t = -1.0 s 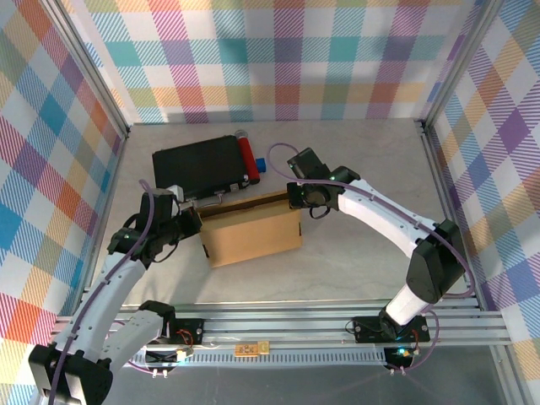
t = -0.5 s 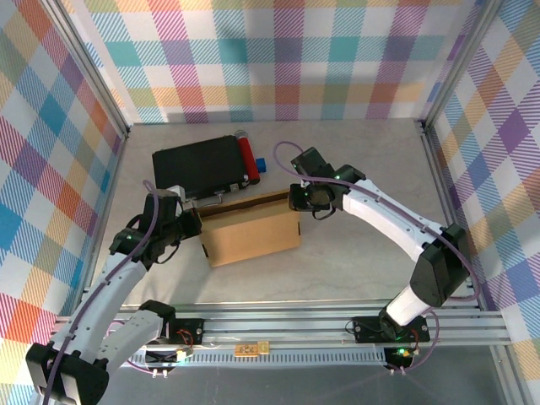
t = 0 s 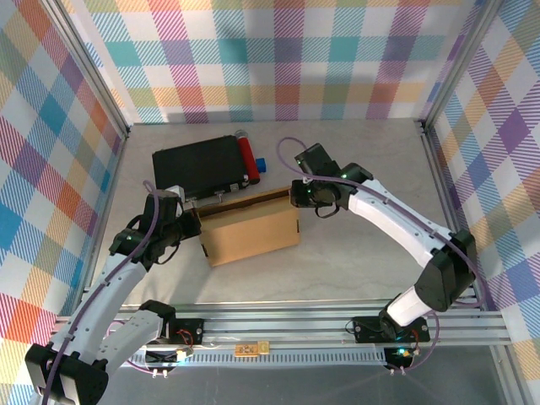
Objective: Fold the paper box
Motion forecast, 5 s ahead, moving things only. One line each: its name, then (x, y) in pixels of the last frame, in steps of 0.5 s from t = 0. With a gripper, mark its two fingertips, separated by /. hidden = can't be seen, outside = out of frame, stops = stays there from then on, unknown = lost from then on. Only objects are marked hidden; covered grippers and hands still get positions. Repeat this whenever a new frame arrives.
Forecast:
robot's left gripper: (196, 220)/(196, 220) (196, 220)/(196, 220) (196, 220)/(196, 220) (197, 219)/(197, 219) (197, 219)/(197, 219) (198, 220)/(198, 220) (201, 222)/(201, 222) (204, 228)/(207, 228) (201, 240)/(218, 235) (198, 241)/(209, 224) (209, 240)/(209, 239)
robot's right gripper: (295, 197)/(302, 197) (281, 191)/(296, 214) (274, 195)/(284, 224) (275, 196)/(285, 222) (272, 180)/(281, 211) (266, 182)/(272, 208) (268, 185)/(272, 204) (272, 191)/(275, 206) (276, 197)/(279, 211) stops

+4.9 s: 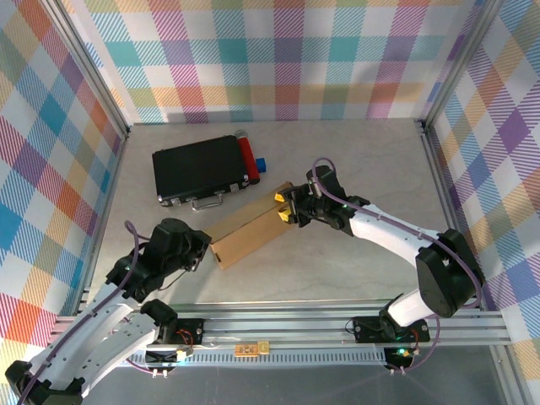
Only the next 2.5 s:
brown cardboard box: (251, 224) (264, 224) (277, 224) (282, 224) stops
robot's left gripper: (208, 241)/(209, 239) (229, 233)/(229, 232) (236, 270)/(242, 266) (159, 217)/(181, 193) (137, 249)/(166, 235) (162, 211)/(189, 204)
robot's right gripper: (277, 199)/(280, 211) (301, 203)/(305, 213) (328, 260)/(336, 272) (363, 176)/(391, 191) (359, 210)/(388, 212) (360, 200)/(388, 201)

